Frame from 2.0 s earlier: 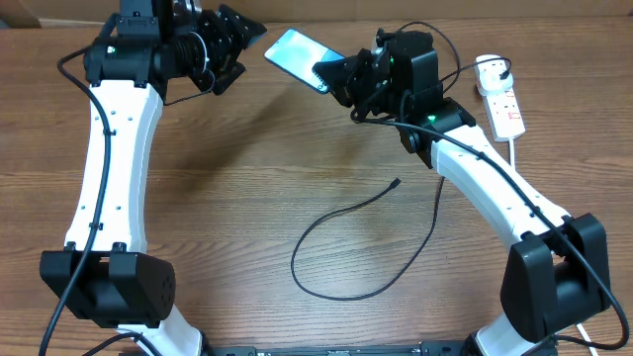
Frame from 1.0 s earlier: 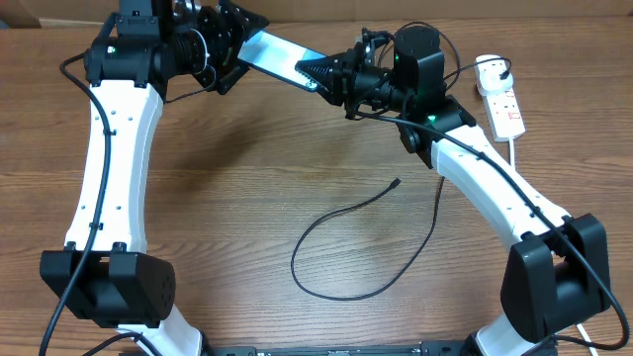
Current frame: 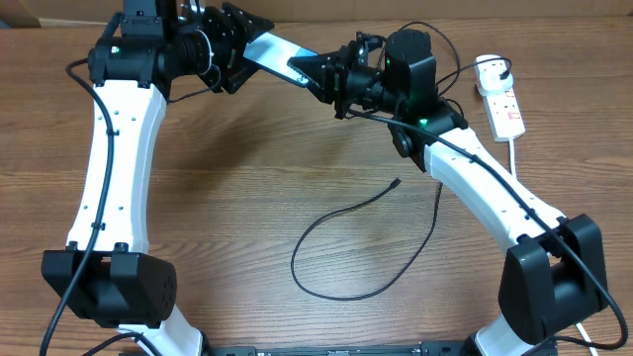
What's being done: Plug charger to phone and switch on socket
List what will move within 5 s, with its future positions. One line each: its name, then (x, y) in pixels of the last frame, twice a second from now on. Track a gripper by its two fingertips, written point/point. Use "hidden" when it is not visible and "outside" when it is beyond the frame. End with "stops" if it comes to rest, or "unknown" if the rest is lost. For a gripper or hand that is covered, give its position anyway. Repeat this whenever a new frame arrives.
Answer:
blue-screen Galaxy smartphone: (282, 59) (281, 60) (281, 61) (280, 61) (279, 60) (276, 59) (273, 55) (268, 54) (261, 49) (248, 58) (238, 70)
robot's left gripper: (259, 64)/(271, 30) (265, 61)/(272, 36) (265, 60)/(272, 38) (266, 60)/(272, 38) (267, 60)/(272, 40) (267, 59)/(272, 41) (267, 57)/(272, 43) (268, 55)/(270, 47) (270, 51)/(270, 50) (245, 54)/(245, 53) (216, 54)/(217, 53)
robot's right gripper: (291, 66)/(291, 66) (288, 67)/(288, 67) (288, 68)/(288, 68) (287, 68)/(287, 68) (286, 67)/(286, 68) (283, 67)/(283, 68) (276, 71)/(276, 74) (273, 72)/(273, 75) (264, 68)/(268, 97) (265, 64)/(276, 107) (315, 92)/(340, 130)

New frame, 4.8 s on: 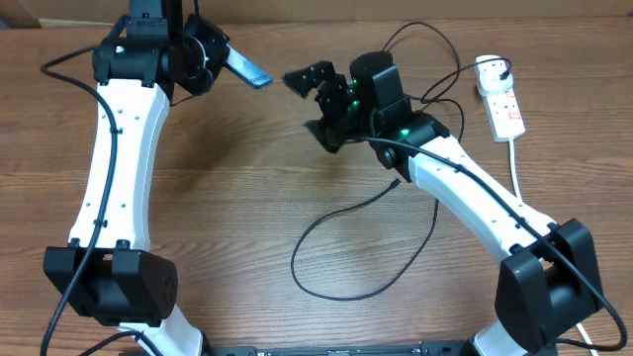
blue-screen Galaxy smartphone: (240, 64) (234, 78) (247, 104) (253, 93) (258, 82) (260, 82) (267, 89) (262, 90) stops
robot's left gripper: (224, 54)/(224, 54) (224, 59)/(224, 59) (241, 85)/(241, 84) (287, 80)/(287, 80) (257, 70)/(257, 70) (263, 79)/(263, 79) (268, 85)/(268, 85) (264, 87)/(264, 87) stops
robot's right gripper: (290, 82)/(311, 123) (338, 96)/(368, 131) (354, 113)/(393, 139) (388, 108)/(424, 137) (389, 110)/(426, 140) (390, 128)/(427, 156) (399, 149)/(424, 167) (396, 170)/(417, 185) (389, 180)/(404, 192) stops

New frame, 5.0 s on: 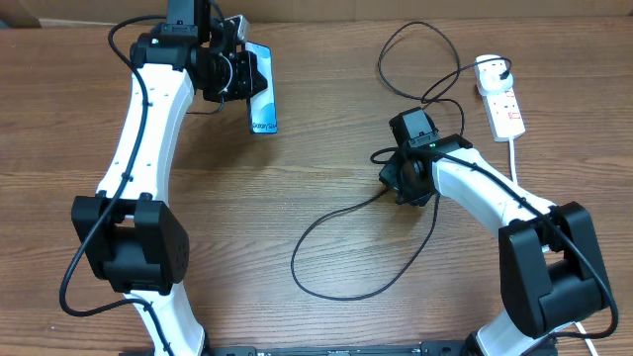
blue-screen Galaxy smartphone: (260, 87) (267, 86) (266, 84) (266, 84) (266, 84) (266, 85) (266, 85) (266, 85) (266, 85) (272, 81) (287, 72)
robot's left gripper: (262, 85)/(262, 85) (267, 83)/(267, 83) (267, 82)/(267, 82) (267, 82)/(267, 82) (267, 82)/(267, 82) (267, 82)/(267, 82) (267, 82)/(267, 82) (266, 83)/(267, 83) (266, 83)/(267, 83) (274, 76)/(275, 76) (310, 51)/(310, 51)
robot's right gripper: (391, 181)/(403, 190) (393, 184)/(401, 190) (392, 185)/(400, 191) (392, 187)/(400, 193) (389, 184)/(396, 190) (390, 185)/(395, 189) (390, 186)/(395, 190) (392, 188)/(393, 190) (386, 188)/(386, 188) (358, 156)/(358, 156) (333, 145)/(333, 145)

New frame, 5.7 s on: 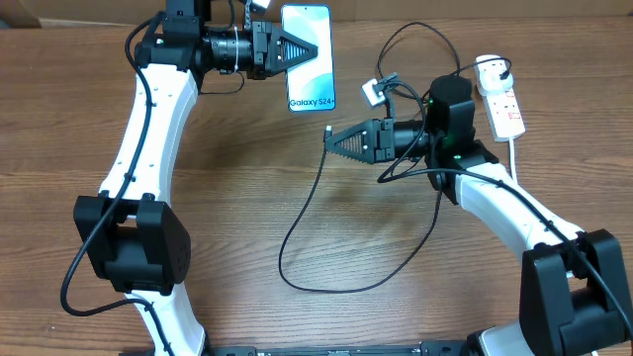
blue-screen Galaxy smartphone: (309, 58) (287, 67) (269, 73) (268, 74) (268, 75) (268, 76) (268, 77) (268, 77) (278, 62) (294, 42) (301, 43)
black charger cable: (381, 167) (393, 171) (403, 174) (405, 175) (404, 175) (404, 174) (403, 174) (401, 172) (393, 164) (387, 164) (386, 164)
robot's left gripper: (314, 51)/(314, 51) (286, 65)/(286, 65) (270, 70)/(270, 70) (269, 70)/(269, 70) (269, 71)/(269, 71) (269, 73)/(269, 73) (269, 74)/(269, 74) (269, 74)/(269, 74) (283, 48)/(284, 47) (303, 30)/(303, 30) (304, 36)/(304, 36)
robot's right gripper: (326, 146)/(326, 146) (359, 168)/(359, 168) (415, 174)/(415, 174) (412, 177)/(419, 183) (410, 174)/(419, 182) (402, 174)/(409, 180) (404, 176)/(405, 178) (390, 173)/(390, 173) (342, 122)/(342, 122) (327, 138)/(327, 138) (326, 138)/(326, 138)

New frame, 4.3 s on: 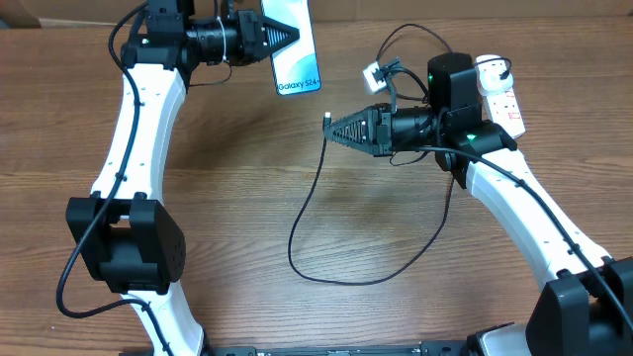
blue-screen Galaxy smartphone: (291, 42) (299, 42) (305, 44) (311, 47) (310, 48) stops
robot's left gripper: (296, 34)/(296, 34) (304, 34)/(304, 34) (307, 37)/(307, 37) (315, 40)/(315, 40) (315, 41)/(315, 41) stops
robot's right gripper: (328, 133)/(328, 133) (327, 139)/(327, 139) (320, 139)/(320, 139) (313, 135)/(313, 135) stops

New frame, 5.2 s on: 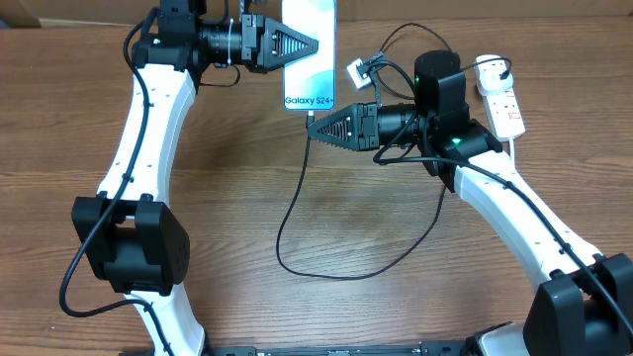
robot's left gripper: (315, 46)/(315, 46) (319, 48)/(319, 48) (320, 48)/(320, 48) (320, 48)/(320, 48) (320, 48)/(320, 48) (318, 48)/(318, 47) (318, 50)/(318, 50) (318, 50)/(318, 50) (317, 58)/(317, 58) stops

